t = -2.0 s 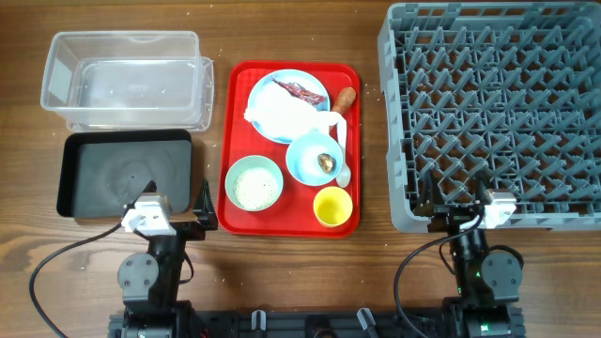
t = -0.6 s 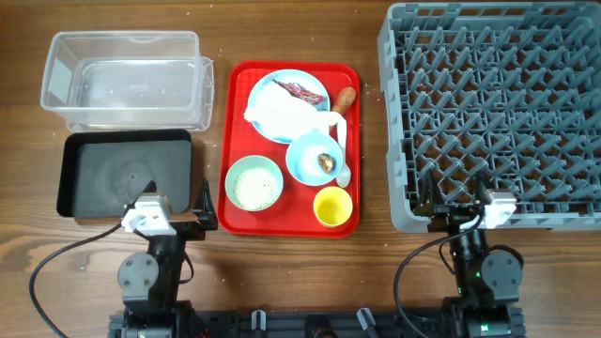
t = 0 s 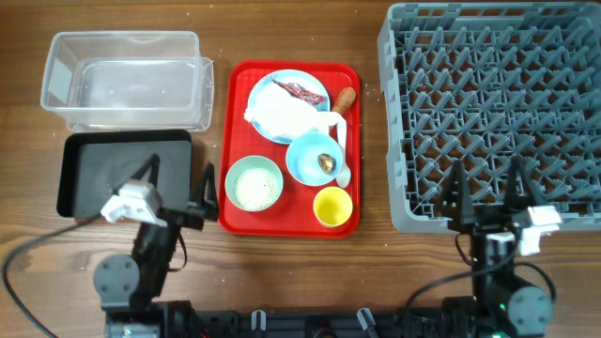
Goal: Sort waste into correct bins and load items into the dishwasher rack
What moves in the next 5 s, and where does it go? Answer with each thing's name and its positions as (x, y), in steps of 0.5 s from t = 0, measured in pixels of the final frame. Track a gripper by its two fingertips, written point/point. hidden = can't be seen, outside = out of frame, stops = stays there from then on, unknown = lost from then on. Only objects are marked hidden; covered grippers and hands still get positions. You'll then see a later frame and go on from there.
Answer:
white crumpled napkin: (289, 113) (289, 113) (289, 113) (295, 116) (304, 113) (205, 42) (136, 87) stops
red wrapper: (300, 91) (300, 91) (300, 91) (300, 91) (302, 100) (193, 11) (155, 56) stops
robot's left gripper: (158, 153)/(208, 162) (211, 1)/(263, 1) (265, 53)/(308, 44) (276, 116)/(310, 94) (293, 102)/(293, 102) (169, 10)/(170, 10) (111, 71)/(135, 35) (209, 11)/(257, 8) (257, 94)/(303, 96) (245, 167)/(282, 161) (261, 200)/(285, 200)
robot's right gripper: (459, 160)/(516, 156) (463, 100)/(527, 102) (435, 102)/(491, 104) (426, 115)/(478, 118) (424, 117)/(475, 120) (424, 117)/(475, 120) (422, 118)/(473, 121) (423, 106)/(474, 110) (425, 102)/(475, 108) (424, 112)/(474, 118) (421, 111)/(471, 117)

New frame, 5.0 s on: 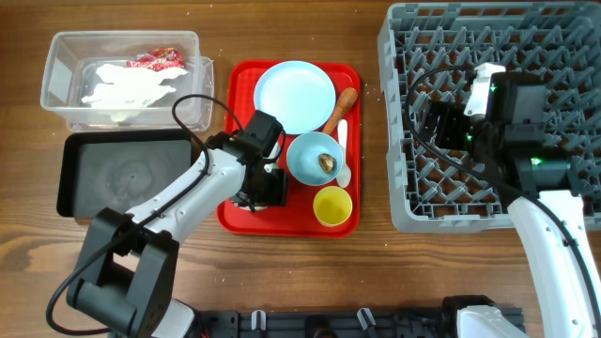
green bowl: (254, 183) (242, 194) (229, 185) (178, 163) (137, 145) (127, 141) (125, 141) (121, 146) (125, 146) (216, 134) (241, 171)
white rice: (254, 188) (243, 199) (230, 189) (179, 170) (128, 173) (119, 177) (120, 181) stops
robot's left gripper: (261, 200)/(285, 200) (270, 199)/(273, 199) (266, 184)/(266, 184) (194, 145)/(194, 145) (124, 123)/(124, 122) (112, 126)/(112, 126) (107, 116)/(107, 116) (109, 126)/(109, 126) (109, 127)/(109, 127) (225, 112)/(225, 112) (267, 166)/(267, 166)

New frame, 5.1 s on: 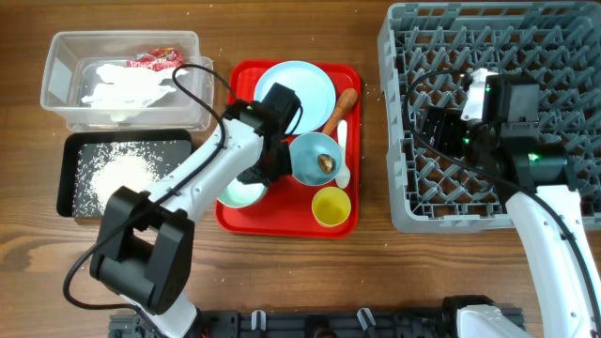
light blue bowl: (315, 159) (315, 159) hidden hidden (236, 141) (149, 136) (106, 142) (163, 149) (250, 153) (302, 155) (302, 155)
brown food scrap: (326, 162) (326, 162) hidden hidden (161, 139) (144, 151) (130, 176) (133, 184) (133, 184) (133, 184) hidden
robot's left gripper: (268, 176)/(269, 176) (280, 141)/(310, 143) (334, 158)/(360, 174) (340, 157)/(344, 159) (295, 109)/(295, 109) (127, 127)/(127, 127) (77, 134)/(77, 134) (233, 83)/(233, 83) (325, 146)/(326, 147) (294, 123)/(327, 131) (163, 107)/(210, 91)
robot's right gripper: (419, 120)/(468, 126) (418, 117)/(467, 123) (418, 116)/(467, 122) (418, 119)/(467, 126) (418, 120)/(467, 126) (418, 119)/(467, 125) (418, 120)/(467, 127) (418, 120)/(467, 127) (418, 120)/(467, 127) (407, 100)/(453, 105) (343, 59)/(393, 59)

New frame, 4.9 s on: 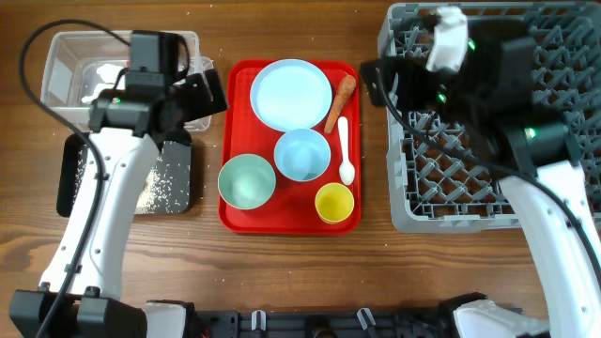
light blue bowl: (302, 155) (302, 155) (302, 155) (324, 98) (433, 30) (440, 21) (436, 39) (431, 38) (426, 38) stops
robot's left gripper: (174, 103)/(222, 90) (141, 111)/(187, 90) stops
robot's right gripper: (363, 67)/(409, 66) (315, 101)/(360, 96) (317, 144)/(336, 140) (332, 121)/(332, 121) (479, 7)/(480, 7) outside (443, 4)/outside outside outside outside/(516, 11) (444, 45)/(449, 51)

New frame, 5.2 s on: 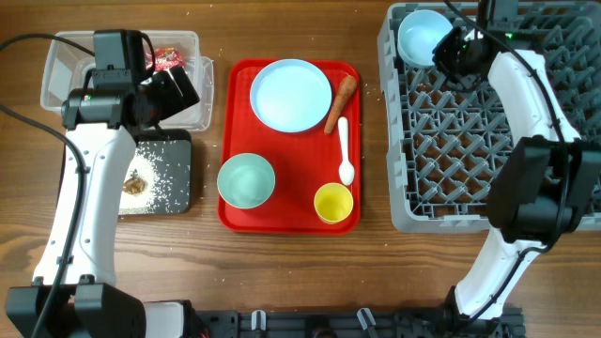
light blue bowl: (425, 38) (470, 19) (474, 7) (447, 21) (442, 23) (438, 23) (444, 19) (448, 19) (437, 35) (425, 45) (410, 69)
robot's right gripper: (436, 58)/(441, 63) (512, 26)/(513, 27) (499, 17)/(499, 17) (469, 28)/(469, 28) (442, 44)/(452, 41) (401, 21)/(436, 27) (446, 42)/(455, 51) (494, 9)/(494, 9) (450, 31)/(450, 31) (412, 47)/(436, 36) (337, 71)/(372, 57)

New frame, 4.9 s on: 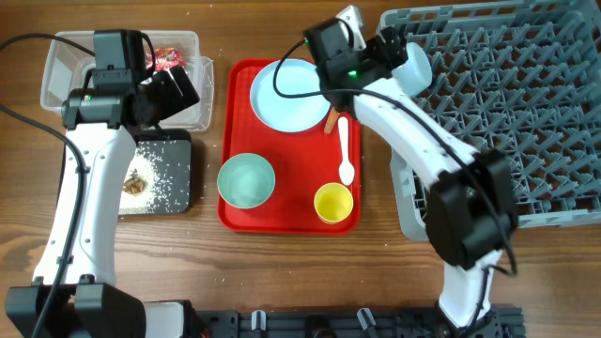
green bowl: (246, 180) (256, 180) (258, 175) (258, 167) (408, 76) (485, 94) (462, 98) (444, 115) (425, 140) hidden (425, 140)
robot's left gripper: (143, 111)/(188, 89) (143, 111)/(188, 89) (143, 111)/(188, 89) (143, 111)/(188, 89) (143, 110)/(188, 89) (143, 110)/(188, 89) (143, 110)/(188, 89) (143, 110)/(188, 89) (143, 110)/(188, 89) (143, 111)/(188, 89) (167, 106)/(209, 85)
robot's right gripper: (366, 59)/(400, 40) (249, 174)/(273, 172) (257, 163)/(285, 163) (285, 169)/(286, 169) (467, 82)/(468, 82) (492, 89)/(493, 89) (461, 84)/(461, 84) (431, 98)/(438, 87) (382, 93)/(413, 60) (295, 131)/(331, 120) (346, 89)/(382, 94)

